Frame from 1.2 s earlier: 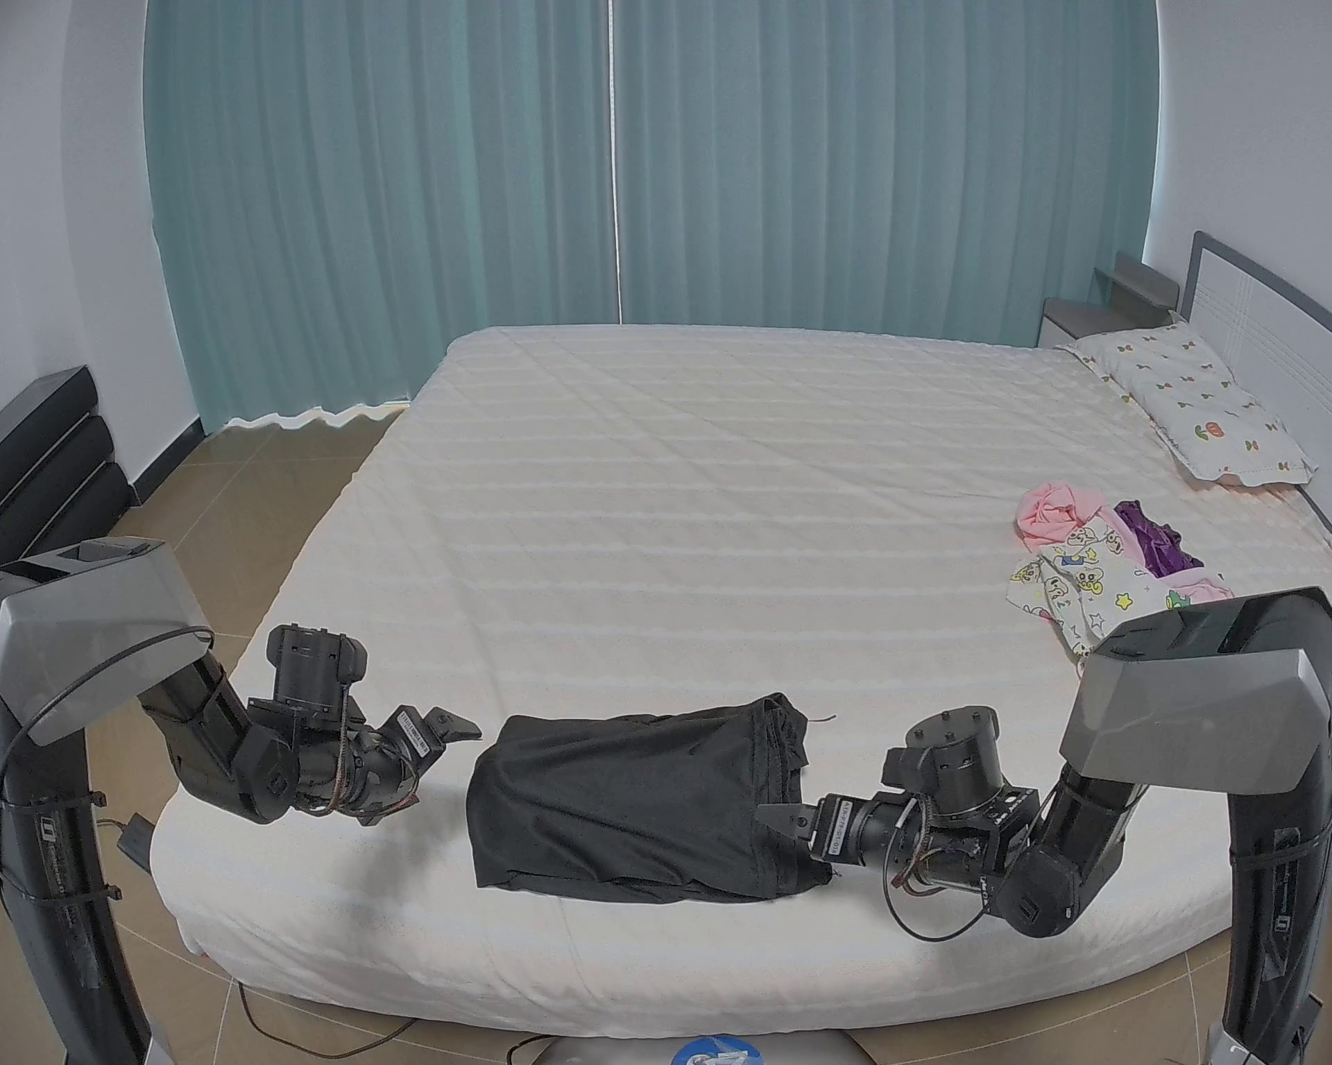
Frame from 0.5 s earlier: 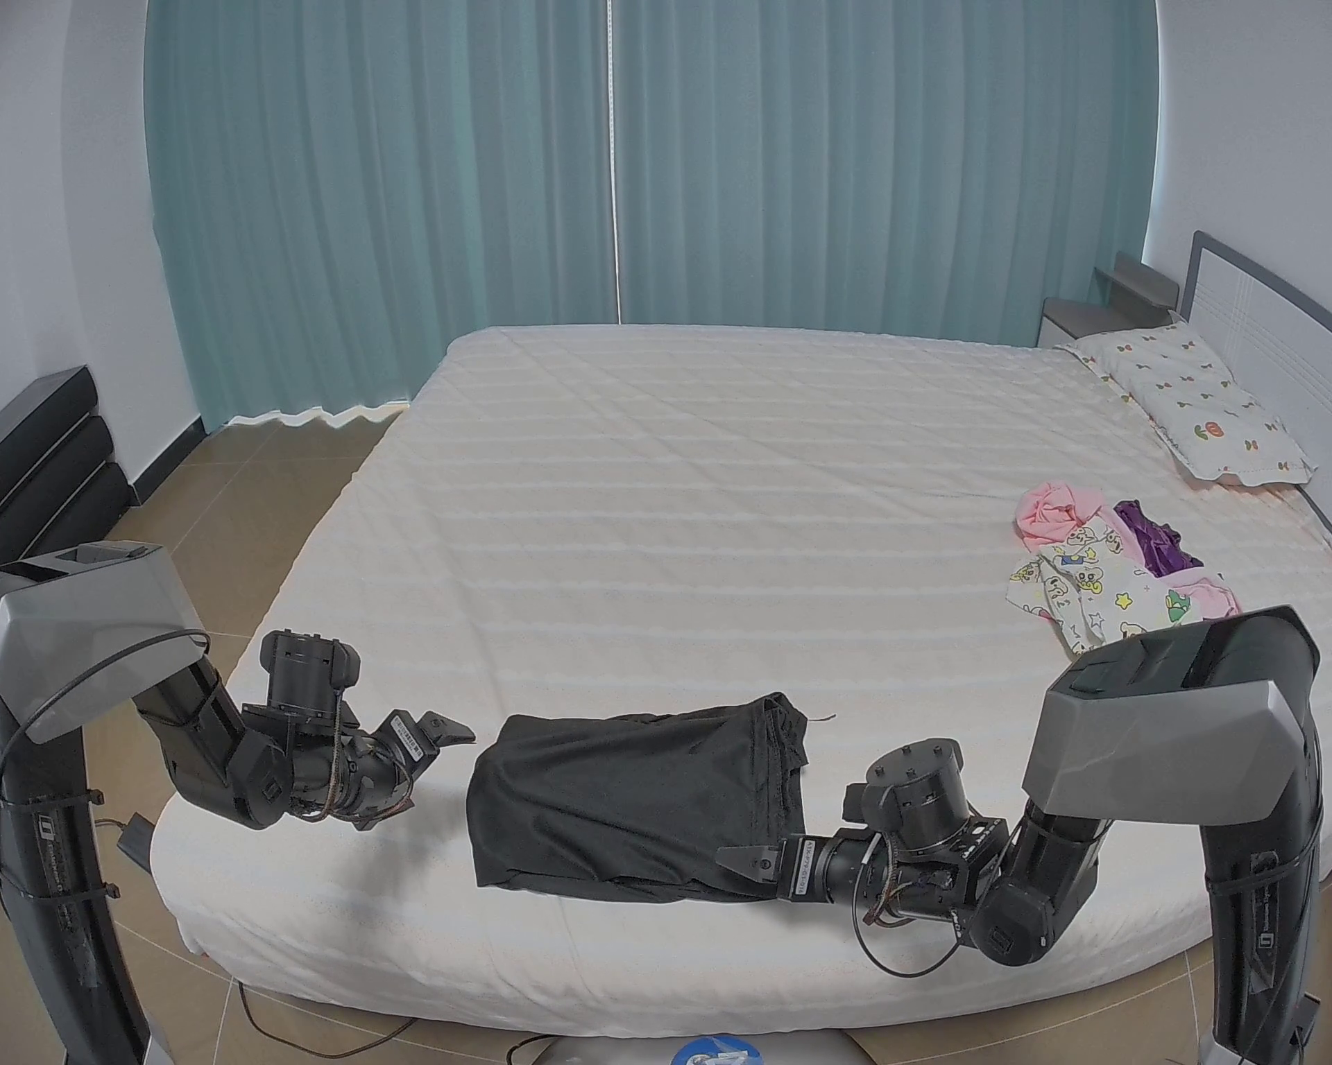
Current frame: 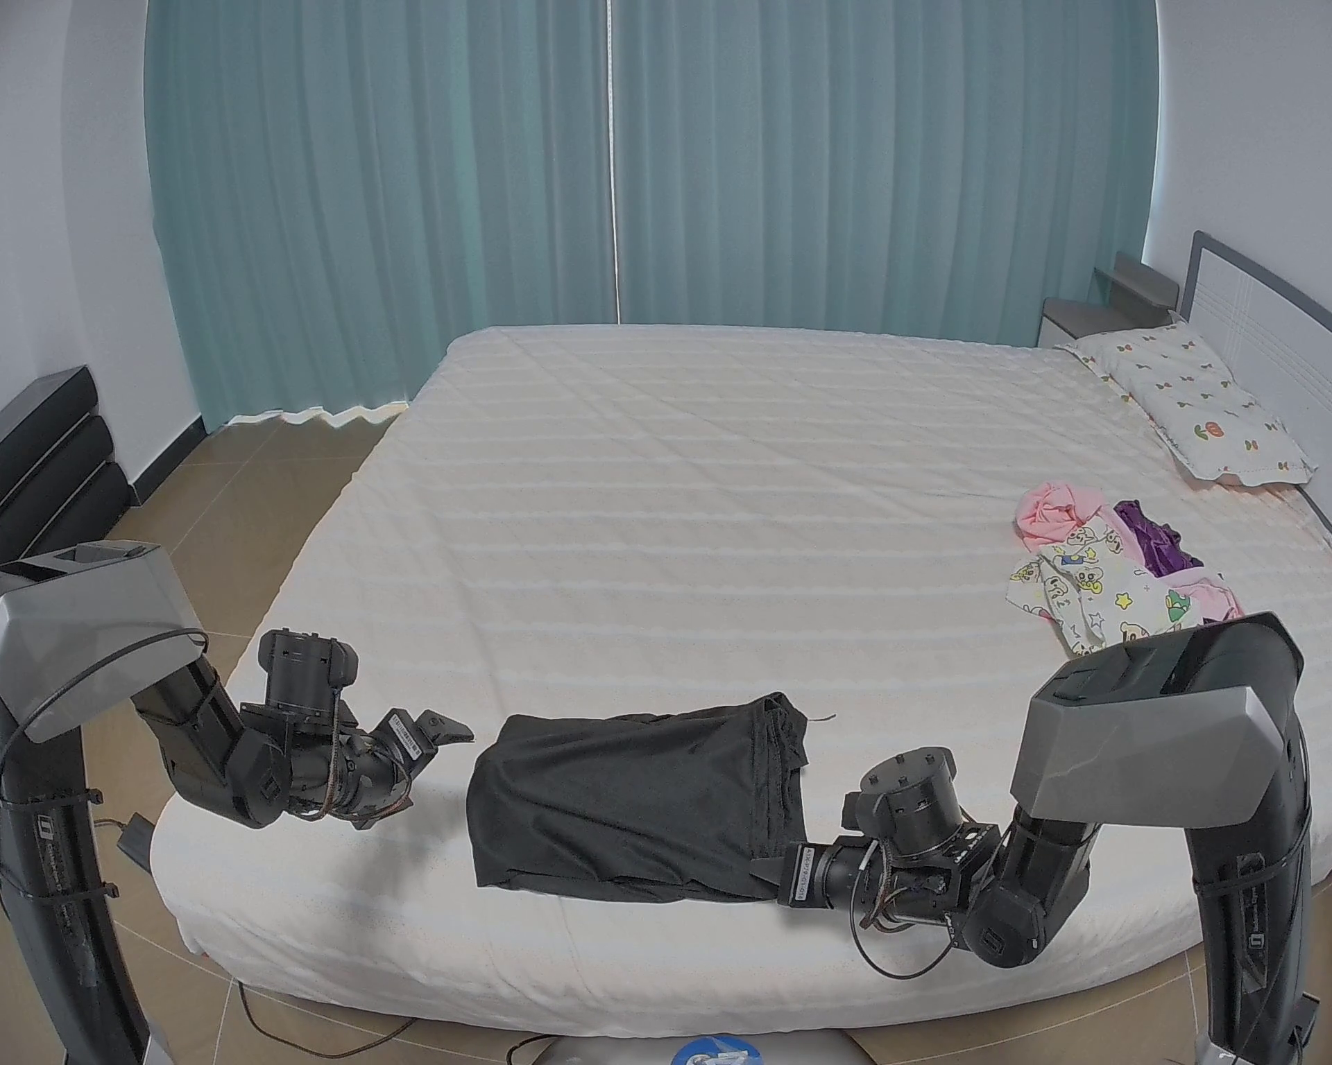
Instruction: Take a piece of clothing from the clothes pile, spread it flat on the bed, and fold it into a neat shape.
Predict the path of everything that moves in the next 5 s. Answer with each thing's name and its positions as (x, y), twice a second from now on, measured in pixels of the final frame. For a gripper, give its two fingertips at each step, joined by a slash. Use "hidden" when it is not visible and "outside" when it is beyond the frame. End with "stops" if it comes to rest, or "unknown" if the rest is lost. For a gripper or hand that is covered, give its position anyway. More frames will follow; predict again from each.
robot's right gripper: (762, 858)/(779, 860) (801, 873)/(805, 873) (801, 873)/(853, 873) (750, 730)/(830, 752) (741, 675)/(814, 705) (787, 681)/(791, 683) (774, 665)/(818, 688) (741, 678)/(796, 705) (788, 678)/(792, 680) (805, 666)/(808, 668) (814, 662)/(817, 664)

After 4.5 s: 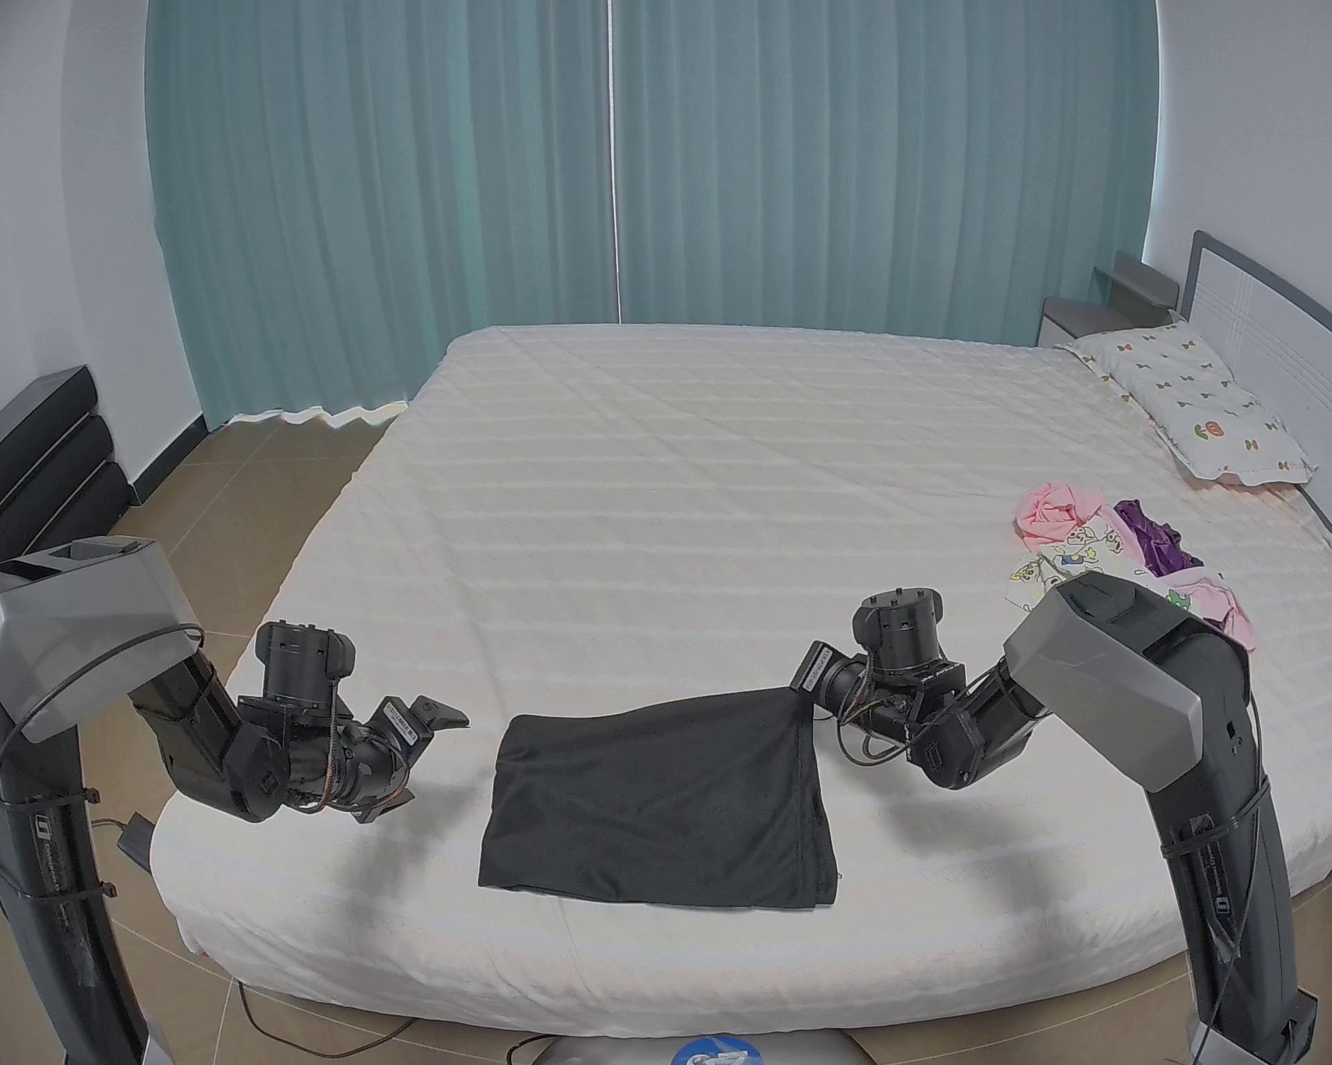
robot's left gripper: (413, 791)/(466, 721) (413, 791)/(466, 722) (413, 792)/(466, 722) (413, 792)/(466, 723) (415, 799)/(467, 727) (381, 738)/(431, 662) (269, 708)/(327, 642) (164, 779)/(224, 744) (80, 839)/(151, 844) (3, 848)/(97, 882) (2, 865)/(94, 891)
robot's right gripper: (805, 666)/(808, 668) (814, 662)/(817, 664) (814, 662)/(829, 672) (783, 623)/(844, 671) (796, 625)/(862, 677) (950, 641)/(1022, 691) (1176, 664)/(1226, 695) (1262, 777)/(1310, 778) (1272, 843)/(1331, 820) (1275, 860)/outside (1282, 865)/outside

